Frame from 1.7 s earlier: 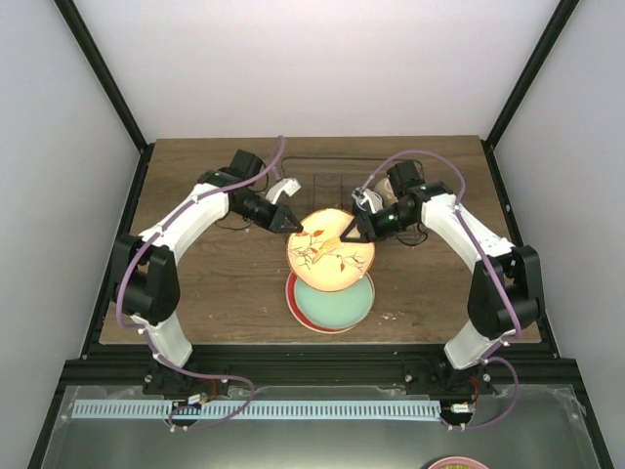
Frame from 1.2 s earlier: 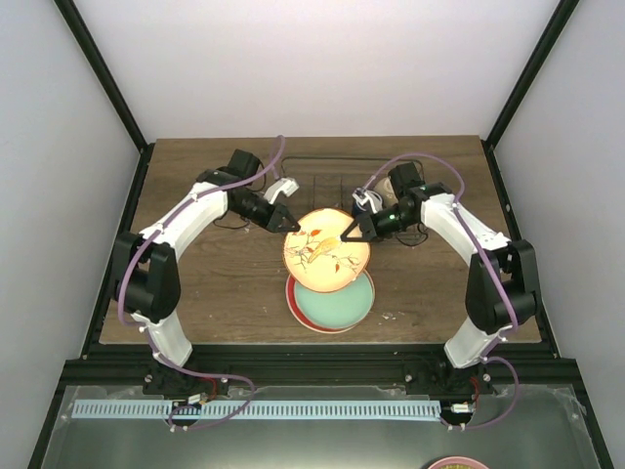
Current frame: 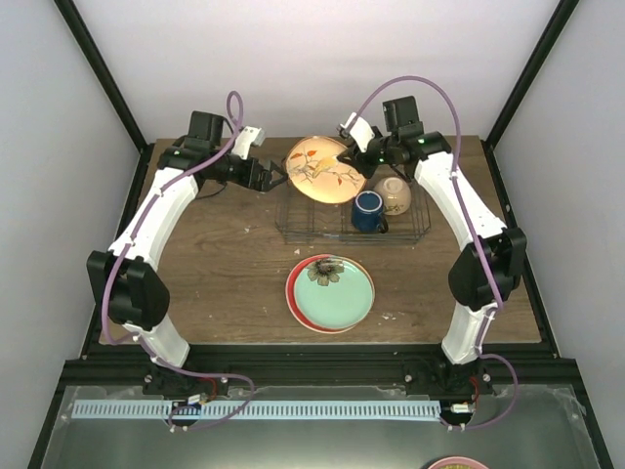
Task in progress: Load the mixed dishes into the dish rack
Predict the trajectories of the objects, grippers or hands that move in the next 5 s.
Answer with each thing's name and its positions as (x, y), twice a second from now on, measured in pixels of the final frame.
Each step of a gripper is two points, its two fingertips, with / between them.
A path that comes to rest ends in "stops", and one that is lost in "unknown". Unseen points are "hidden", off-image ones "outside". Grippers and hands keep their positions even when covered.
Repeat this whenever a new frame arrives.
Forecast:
robot's left gripper: (263, 169)/(286, 177) (261, 176)/(285, 182) (259, 174)/(283, 180) (259, 177)/(283, 182) (259, 178)/(283, 183) (260, 195)/(284, 199) (291, 236)/(315, 248) (293, 262)/(316, 275) (297, 270)/(316, 281) stops
robot's right gripper: (338, 158)/(341, 153) (339, 145)/(340, 139) (337, 158)/(338, 152) (338, 168)/(339, 162) (335, 173)/(339, 158) (337, 164)/(353, 135) (352, 159)/(386, 148) (367, 172)/(403, 169) (371, 176)/(408, 174) stops

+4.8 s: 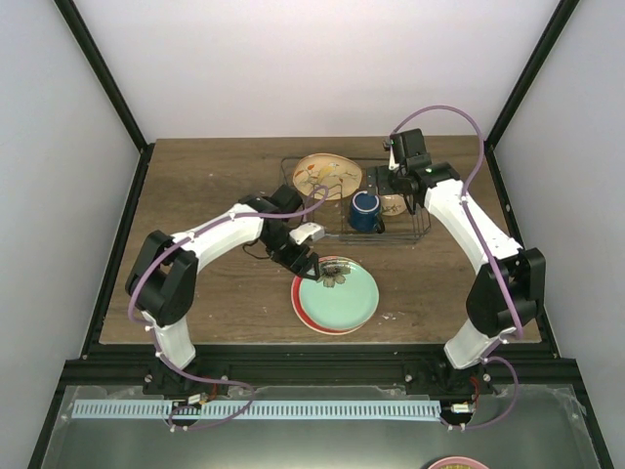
mint green flower plate: (339, 295) (339, 295) (342, 296) (347, 301) (343, 298) (333, 278) (317, 249) (314, 231) (314, 221) (315, 207) (316, 192)
robot's left gripper: (299, 267)/(318, 278) (302, 274)/(319, 283) (308, 280)/(322, 286) (311, 292)/(313, 292) (315, 290)/(316, 290) (304, 260)/(304, 260) (285, 232)/(285, 232) (279, 213)/(280, 213) (279, 206)/(280, 206) (273, 196)/(279, 198) (234, 167)/(260, 167)
robot's right gripper: (370, 180)/(407, 177) (370, 183)/(406, 180) (371, 188)/(407, 184) (370, 190)/(406, 185) (369, 190)/(405, 185) (367, 174)/(402, 172) (341, 186)/(362, 182) (335, 210)/(350, 205) (328, 224)/(334, 222) (326, 214)/(327, 214) (335, 189)/(337, 186)

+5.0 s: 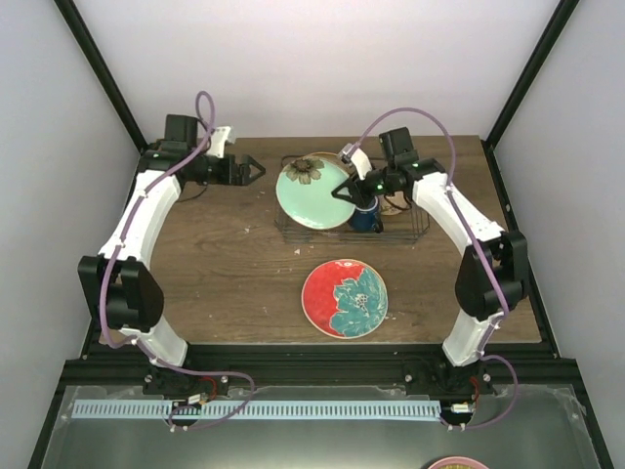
mint green flower plate: (315, 192) (326, 180) (328, 176) (328, 177) (328, 178) (324, 180) (323, 181) (324, 189) (328, 192) stops
robot's left gripper: (239, 171)/(264, 171) (198, 153)/(233, 151) (198, 161)/(232, 156) (200, 162)/(233, 156) (204, 164)/(236, 158) (204, 164)/(237, 158) (204, 163)/(237, 158) (206, 166)/(239, 160) (215, 181)/(244, 176) (242, 191)/(271, 193) (279, 247)/(300, 256)
robot's right gripper: (334, 193)/(336, 190) (344, 178)/(346, 173) (349, 175)/(350, 170) (345, 179)/(346, 174) (345, 175)/(346, 171) (337, 173)/(338, 169) (339, 178)/(340, 173) (336, 189)/(337, 185) (336, 190)/(342, 173) (341, 182)/(366, 152) (379, 159)/(417, 158)

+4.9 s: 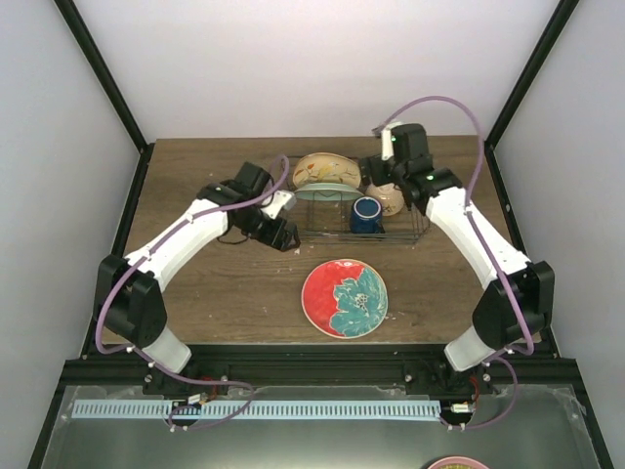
red plate with teal flower: (345, 299) (345, 299) (345, 299) (345, 299) (350, 299) (336, 293) (329, 268) (308, 223) (311, 217) (311, 213) (310, 204)
robot's left gripper: (276, 236)/(299, 245) (287, 277)/(306, 284) (302, 282)/(319, 287) (312, 290)/(323, 293) (325, 283)/(325, 283) (314, 284)/(315, 284) (302, 256)/(303, 256) (277, 216)/(278, 216) (279, 211)/(279, 212) (282, 207)/(282, 207) (276, 204)/(289, 207)
robot's right gripper: (362, 162)/(399, 153) (398, 159)/(435, 168) (400, 160)/(437, 170) (401, 162)/(439, 170) (400, 165)/(438, 171) (395, 169)/(432, 174) (375, 178)/(406, 179) (351, 206)/(369, 198) (336, 220)/(343, 214) (331, 218)/(331, 217) (328, 210)/(329, 209)

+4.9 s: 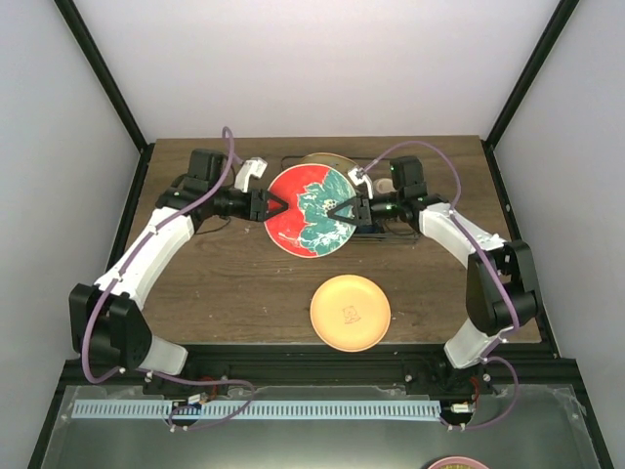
red plate with teal flower: (311, 210) (317, 189) (321, 192) (321, 201) (325, 200) (322, 204) (323, 202) (327, 198) (329, 204) (326, 216) (326, 218)
robot's left gripper: (278, 205)/(288, 207) (247, 186)/(269, 188) (235, 177)/(258, 179) (235, 183)/(258, 183) (234, 183)/(258, 183) (235, 183)/(259, 183) (235, 185)/(259, 185) (236, 186)/(260, 186) (237, 187)/(260, 186) (237, 189)/(260, 189) (237, 192)/(260, 191)
robot's right gripper: (329, 214)/(330, 213) (336, 185)/(338, 183) (340, 183)/(342, 179) (340, 201)/(342, 196) (344, 200)/(346, 195) (339, 202)/(341, 198) (337, 203)/(339, 198) (345, 196)/(347, 191) (347, 202)/(348, 197) (345, 213)/(346, 209) (338, 216)/(340, 207)

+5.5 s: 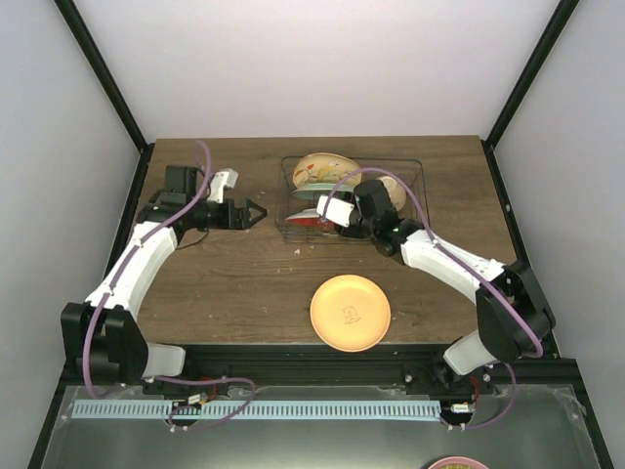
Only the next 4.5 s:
yellow plate: (351, 313) (351, 313) (351, 313) (351, 313) (350, 313) (347, 313) (319, 268) (289, 209) (300, 200) (312, 191)
robot's left gripper: (244, 213)/(267, 213) (265, 243)/(286, 248) (293, 269)/(316, 283) (298, 270)/(323, 287) (308, 287)/(328, 305) (325, 292)/(326, 294) (307, 254)/(308, 255) (246, 192)/(248, 193) (260, 182)/(261, 182) (274, 177)/(274, 177)
robot's right gripper: (335, 215)/(341, 196) (333, 236)/(345, 205) (376, 136)/(411, 132) (407, 127)/(443, 131) (410, 126)/(447, 129) (410, 128)/(448, 131) (381, 131)/(419, 127) (345, 165)/(372, 152) (333, 199)/(346, 188) (325, 195)/(327, 192)

